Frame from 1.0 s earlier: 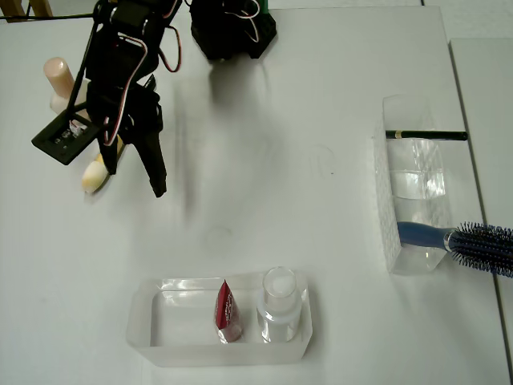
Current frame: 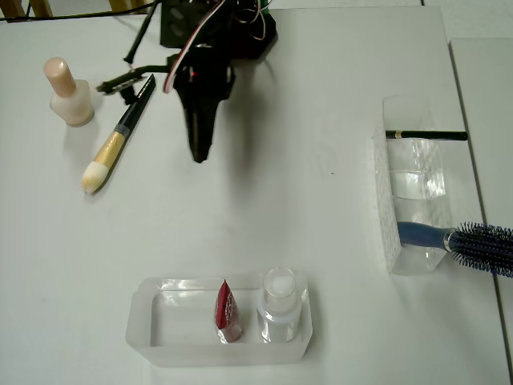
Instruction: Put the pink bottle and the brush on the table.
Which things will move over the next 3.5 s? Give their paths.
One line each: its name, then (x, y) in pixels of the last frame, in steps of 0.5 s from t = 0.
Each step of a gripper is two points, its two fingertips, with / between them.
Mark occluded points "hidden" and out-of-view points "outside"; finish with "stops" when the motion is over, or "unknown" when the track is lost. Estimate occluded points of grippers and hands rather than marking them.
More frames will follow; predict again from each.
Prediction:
gripper: (196, 163)/(196, 163) (218, 145)/(218, 145) (223, 142)/(223, 142) stops

